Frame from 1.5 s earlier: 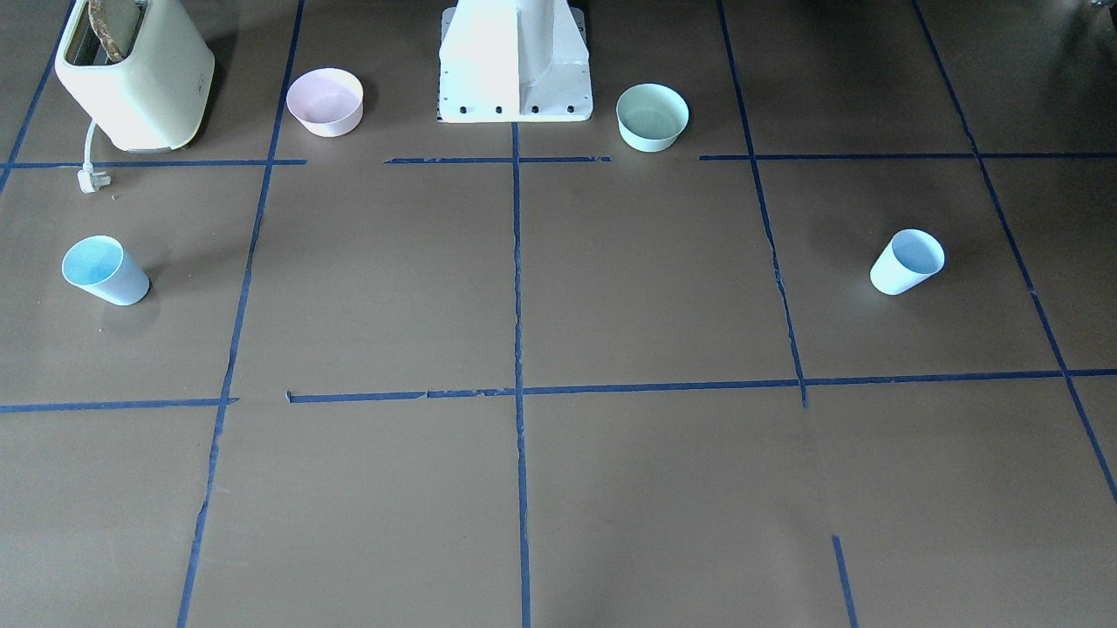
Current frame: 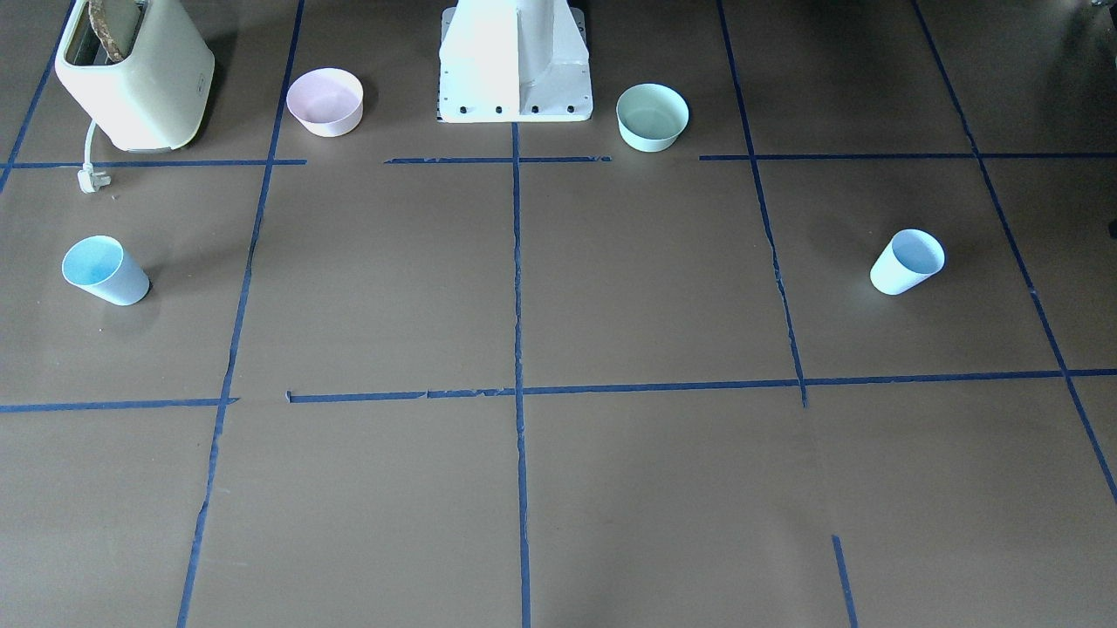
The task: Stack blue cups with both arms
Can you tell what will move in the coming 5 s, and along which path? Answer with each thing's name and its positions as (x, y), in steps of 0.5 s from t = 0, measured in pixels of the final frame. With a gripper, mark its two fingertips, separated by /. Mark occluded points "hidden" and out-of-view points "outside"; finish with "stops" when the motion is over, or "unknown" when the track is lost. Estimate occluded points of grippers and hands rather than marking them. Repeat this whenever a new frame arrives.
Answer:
light blue cup: (908, 262) (908, 262) (908, 262) (901, 255) (858, 256) (727, 268) (535, 267) (510, 269) stops
robot's left gripper: outside/(1112, 235) (1057, 257)/(995, 252) (971, 246)/(916, 243) (947, 248)/(898, 247) (898, 253)/(894, 252) (733, 267)/(731, 267) (549, 262)/(547, 262) (532, 263)/(530, 263) (534, 262)/(530, 263) (544, 259)/(518, 262) (558, 248)/(505, 250)
robot's right gripper: outside outside outside outside outside outside outside outside outside outside (11, 278)/outside

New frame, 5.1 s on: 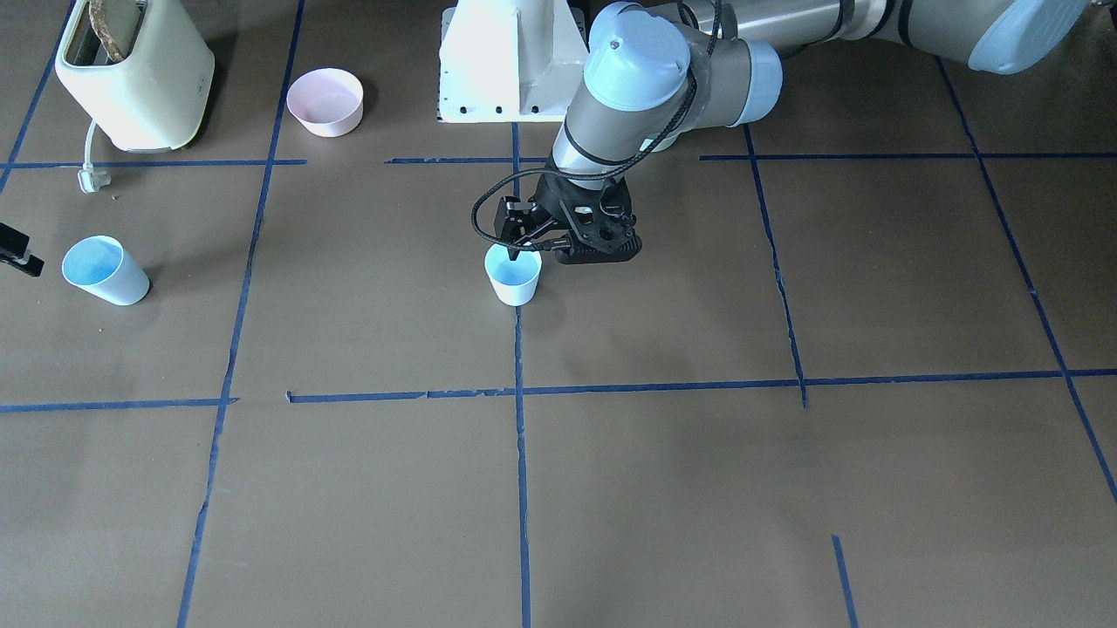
light blue cup: (105, 270) (105, 270) (105, 270) (147, 265) (233, 254) (318, 243) (386, 239) (453, 236) (506, 234) stops
robot's left gripper: (564, 252)/(511, 255) (581, 262)/(529, 265) (586, 263)/(534, 266) (594, 260)/(542, 263) (642, 253)/(590, 256) (719, 239)/(661, 245) (766, 243)/(709, 251) stops
robot's right gripper: (38, 270)/outside (76, 258)/(13, 263) (88, 261)/(31, 264) (88, 268)/(53, 269) (121, 267)/(119, 267) (295, 250)/(293, 251) (447, 223)/(445, 223) (472, 231)/(470, 231) (486, 236)/(484, 236) stops

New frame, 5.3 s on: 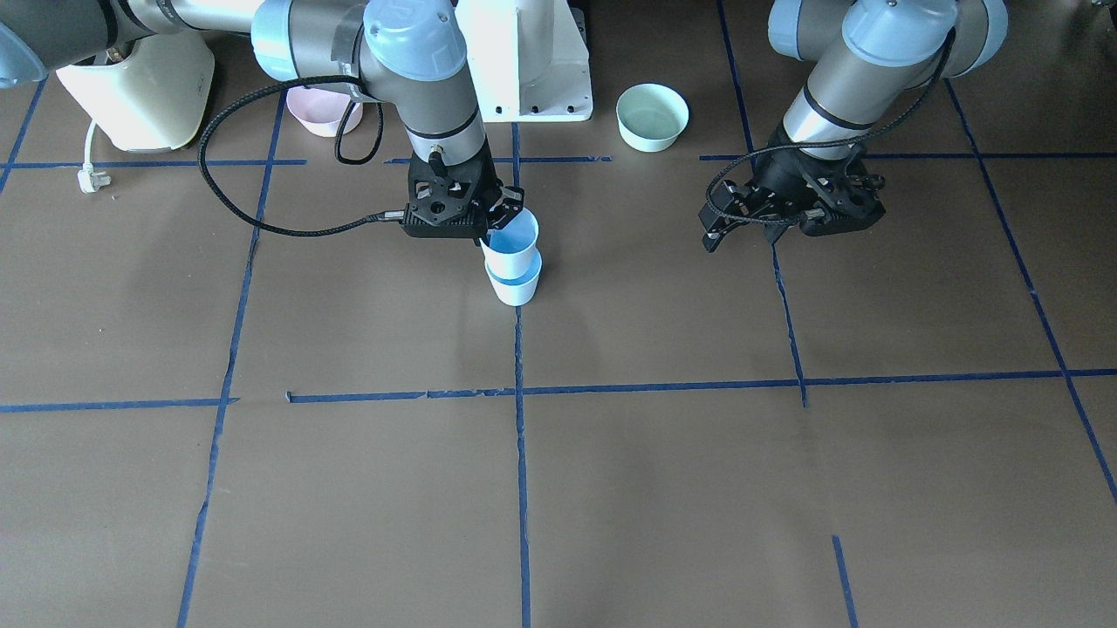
light blue cup: (510, 242) (511, 253) (513, 263) stops
robot's left gripper: (764, 240)/(707, 248) (767, 239)/(710, 247) (843, 242)/(782, 242) (1003, 254)/(937, 244) outside/(1107, 257) outside outside outside outside stops
robot's right gripper: (486, 243)/(481, 243) (501, 243)/(454, 243) (376, 250)/(306, 251) (197, 267)/(119, 274) (5, 267)/outside outside outside stops

